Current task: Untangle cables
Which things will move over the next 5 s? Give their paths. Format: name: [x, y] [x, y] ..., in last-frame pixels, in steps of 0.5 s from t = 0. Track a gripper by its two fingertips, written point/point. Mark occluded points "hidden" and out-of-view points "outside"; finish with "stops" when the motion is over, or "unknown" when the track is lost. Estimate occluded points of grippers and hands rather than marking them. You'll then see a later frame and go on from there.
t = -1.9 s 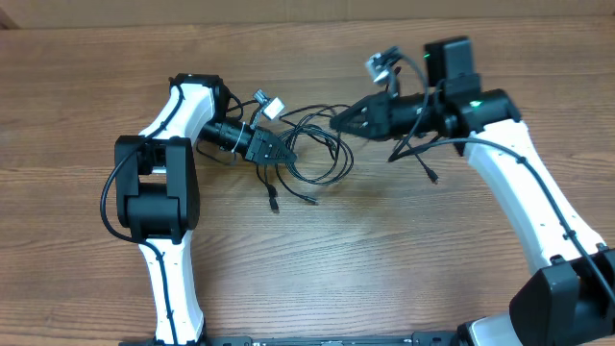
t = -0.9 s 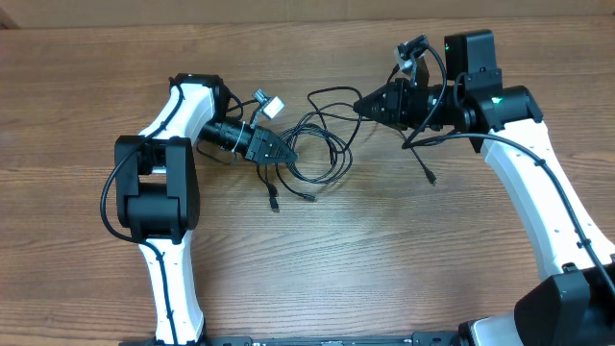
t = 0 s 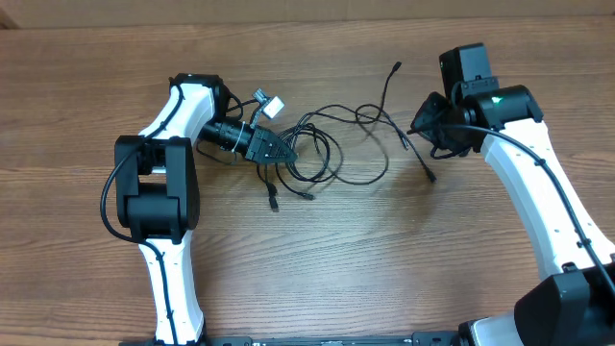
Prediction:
tangled black cable bundle: [329, 147] [325, 145] [320, 143] [319, 143] stops
robot's left gripper: [296, 157]/[296, 157] [295, 155]/[298, 157] [286, 149]/[301, 153] [274, 139]/[296, 139] [266, 117]/[268, 117] [261, 125]/[269, 125] [262, 137]/[271, 137] [264, 130]/[276, 131] [263, 133]/[276, 133] [267, 144]/[289, 145] [314, 135]/[321, 137]
robot's right gripper: [426, 132]/[426, 132] [388, 156]/[393, 159] [380, 157]/[385, 161] [371, 161]/[378, 164] [403, 166]/[420, 174] [419, 180]/[459, 203] [412, 180]/[443, 200] [386, 164]/[397, 173] [328, 170]/[343, 178] [354, 175]/[366, 183] [377, 167]/[391, 179]

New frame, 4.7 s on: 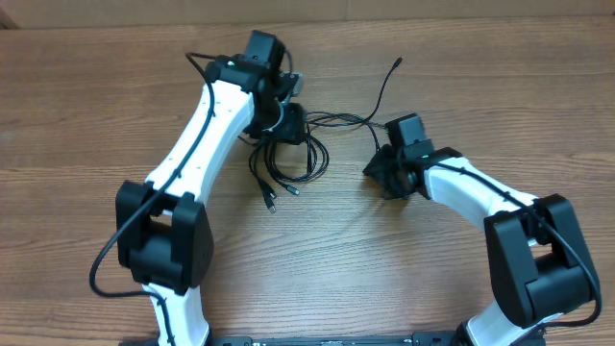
robot's left gripper: [282, 134]/[306, 137] [311, 139]/[322, 142] [240, 150]/[257, 154] [252, 142]/[277, 144] [293, 153]/[316, 157] [306, 161]/[321, 164] [293, 157]/[318, 164] [303, 152]/[329, 160] [301, 159]/[320, 165] [302, 154]/[310, 158] [296, 153]/[299, 154]
robot's right gripper: [372, 169]/[384, 180] [377, 167]/[391, 180] [377, 167]/[392, 180] [375, 169]/[390, 182] [367, 170]/[383, 183] [364, 169]/[379, 183] [344, 173]/[360, 182] [354, 171]/[370, 181] [358, 171]/[373, 181] [343, 169]/[355, 176] [335, 170]/[349, 176]

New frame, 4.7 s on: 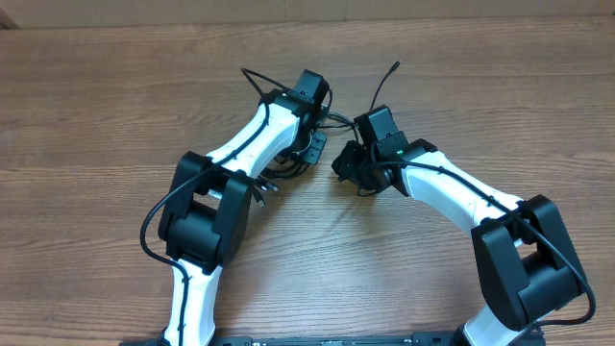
robot's left gripper: [300, 154]/[304, 155] [292, 152]/[296, 152] [286, 155]/[286, 155] [339, 169]/[339, 169] [330, 165]/[330, 165] [329, 165]/[329, 165] [327, 165]/[327, 165] [321, 165]/[321, 165] [319, 165]/[319, 165] [313, 164]/[313, 164] [310, 162]/[310, 162]
robot's right gripper: [335, 167]/[347, 173] [333, 157]/[350, 166] [328, 166]/[354, 178] [343, 175]/[370, 188] [343, 169]/[369, 181] [337, 159]/[362, 171] [333, 160]/[360, 170] [332, 163]/[360, 170] [335, 161]/[349, 163] [324, 159]/[344, 160] [318, 162]/[343, 162]

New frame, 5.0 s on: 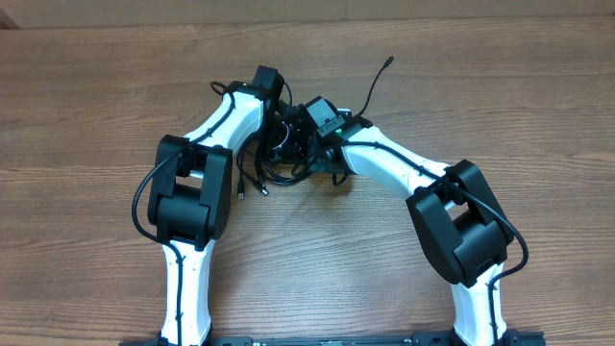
tangled black cable bundle: [300, 147] [286, 147] [272, 146] [261, 146] [251, 147] [250, 147] [251, 146] [252, 146] [257, 146] [268, 146] [285, 145]
robot's left gripper: [310, 162]/[310, 162] [301, 161]/[302, 160] [274, 154]/[275, 153] [251, 150]/[251, 150] [228, 149]/[230, 148] [228, 149]/[230, 147] [228, 149]/[231, 146] [231, 148]/[233, 146] [234, 147]/[234, 147] [267, 154]/[267, 153] [297, 159]/[297, 159]
robot's right gripper: [318, 162]/[343, 163] [334, 171]/[361, 170] [344, 184]/[372, 183] [372, 189]/[403, 191] [416, 183]/[447, 189] [439, 178]/[471, 189] [454, 170]/[477, 180] [430, 167]/[453, 177] [332, 147]/[350, 145] [299, 165]/[312, 156] [323, 160]/[337, 156]

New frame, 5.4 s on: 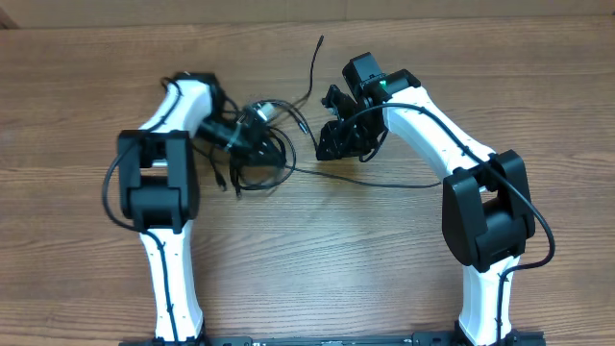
tangled black cable bundle: [283, 146] [276, 138] [273, 135] [273, 135] [270, 133] [267, 132] [265, 131] stops
robot's left gripper: [286, 162]/[286, 162] [261, 137]/[262, 137] [249, 133]/[249, 133] [249, 133]/[249, 133] [241, 127]/[241, 127] [239, 121]/[239, 121] [239, 121]/[239, 121] [239, 121]/[239, 121] [239, 121]/[239, 121] [239, 121]/[239, 121] [227, 117]/[227, 117]
robot's right gripper: [320, 157]/[334, 155] [294, 148]/[310, 147] [275, 148]/[293, 147] [263, 140]/[274, 134] [265, 131]/[279, 121] [274, 141]/[288, 128] [252, 159]/[266, 143] [249, 166]/[262, 149] [252, 166]/[262, 151] [257, 159]/[261, 154] [266, 153]/[266, 153]

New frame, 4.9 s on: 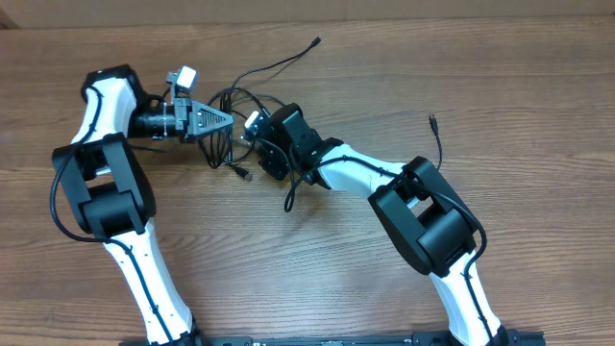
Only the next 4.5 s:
tangled black cable bundle: [261, 130] [265, 131] [278, 137] [286, 139] [293, 140] [300, 140] stops
robot's left gripper: [232, 118]/[232, 118] [222, 116]/[222, 116] [222, 119]/[222, 119] [236, 127]/[237, 127] [264, 136]/[264, 136] [258, 139]/[260, 138] [259, 140]/[261, 139] [259, 140]/[261, 139] [258, 140]/[262, 139] [247, 145]/[269, 137]
robot's right gripper: [264, 154]/[264, 154] [296, 163]/[296, 163] [379, 194]/[379, 194] [443, 193]/[443, 193] [474, 191]/[474, 191] [470, 167]/[485, 180] [387, 131]/[402, 139] [292, 116]/[326, 124] [282, 123]/[317, 130] [282, 123]/[317, 130]

